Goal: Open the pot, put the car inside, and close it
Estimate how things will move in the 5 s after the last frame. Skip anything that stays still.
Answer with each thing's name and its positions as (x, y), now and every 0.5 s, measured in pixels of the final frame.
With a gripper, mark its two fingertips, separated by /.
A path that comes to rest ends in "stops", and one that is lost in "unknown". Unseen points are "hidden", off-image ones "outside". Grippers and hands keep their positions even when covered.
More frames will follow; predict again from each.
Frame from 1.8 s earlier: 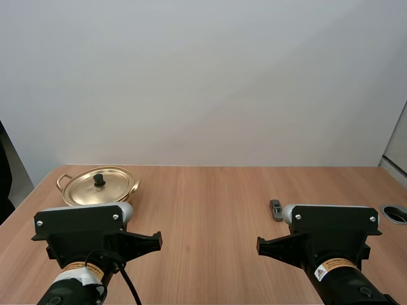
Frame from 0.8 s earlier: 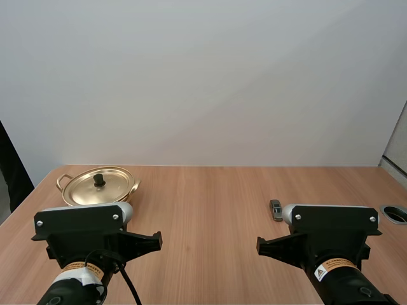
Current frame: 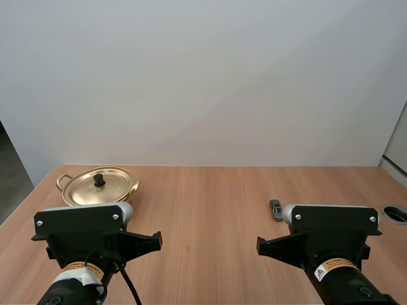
gold pot lid with black knob: (99, 187) (99, 187) (99, 187) (99, 187) (99, 187) (99, 187) (97, 186) (97, 186) (98, 186) (99, 187) (89, 90)
robot's left gripper: (123, 216)/(123, 216) (123, 216)/(123, 216) (83, 159)/(83, 159) (42, 118)/(42, 118) (18, 65)/(31, 69) (58, 126)/(87, 137) (84, 166)/(107, 174) (93, 170)/(115, 176) (86, 173)/(108, 181) (92, 174)/(103, 177) (83, 99)/(97, 103)
robot's right gripper: (294, 222)/(294, 222) (293, 222)/(293, 222) (315, 167)/(315, 167) (323, 141)/(323, 141) (308, 165)/(308, 165) (310, 176)/(310, 176) (312, 179)/(312, 179) (313, 179)/(313, 179) (313, 179)/(313, 179) (312, 176)/(312, 176) (298, 171)/(298, 171)

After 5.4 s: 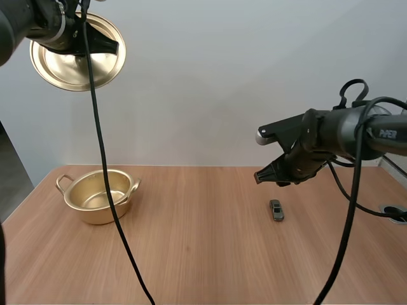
gold pot lid with black knob: (78, 51) (79, 53) (79, 53) (79, 56) (79, 58) (79, 60) (79, 61) (77, 44) (46, 19) (40, 10) (41, 12)
small dark gray toy car: (277, 210) (277, 210) (270, 192) (271, 191) (271, 191) (271, 189) (270, 187) (227, 150) (135, 140) (91, 181) (104, 207)
robot's left gripper: (64, 35)/(81, 41) (65, 36)/(82, 42) (65, 37)/(82, 42) (66, 41)/(83, 47) (67, 43)/(83, 49) (67, 43)/(83, 49) (67, 44)/(83, 50) (64, 30)/(82, 35) (29, 8)/(52, 14) outside outside
robot's right gripper: (276, 180)/(291, 175) (266, 220)/(281, 217) (266, 208)/(281, 204) (265, 182)/(279, 178) (265, 181)/(281, 176) (263, 190)/(280, 183) (266, 192)/(276, 188) (233, 153)/(244, 148) (165, 139)/(175, 133) (93, 186)/(102, 176) (97, 202)/(111, 187)

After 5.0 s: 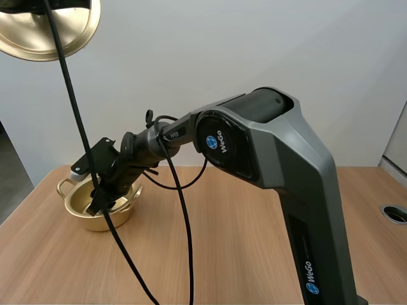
gold pot lid with black knob: (41, 12) (47, 73) (80, 148) (98, 179) (100, 192) stops
robot's left gripper: outside (25, 61)/(44, 64) (78, 145)/(90, 145) (90, 171)/(102, 170) (94, 185)/(106, 186) (82, 146)/(112, 148) (128, 125)/(160, 135) (172, 125)/(209, 142) (151, 140)/(190, 154) (110, 168)/(151, 175) (88, 200)/(131, 202)
robot's right gripper: (97, 202)/(111, 187) (140, 147)/(140, 147) (208, 100)/(208, 100) (215, 101)/(215, 101) (217, 100)/(217, 100) (230, 94)/(230, 94) (294, 79)/(294, 79) (285, 81)/(285, 81) (285, 55)/(285, 55) (273, 101)/(273, 101) (271, 123)/(271, 123)

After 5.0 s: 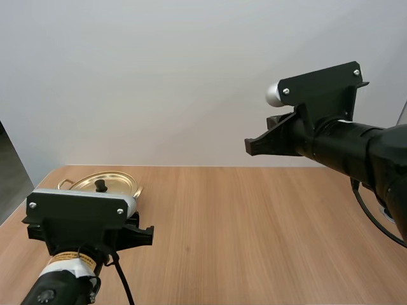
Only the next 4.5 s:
robot's left gripper: (88, 200)/(131, 202) (98, 215)/(138, 214) (104, 214)/(143, 212) (109, 216)/(139, 214) (124, 214)/(124, 214) stops
robot's right gripper: (271, 123)/(271, 123) (280, 128)/(280, 128) (286, 125)/(286, 125) (285, 122)/(285, 122) (283, 149)/(283, 149) (309, 168)/(309, 168) (296, 192)/(296, 192) (277, 217)/(277, 217) (285, 223)/(285, 223) (288, 223)/(288, 223)

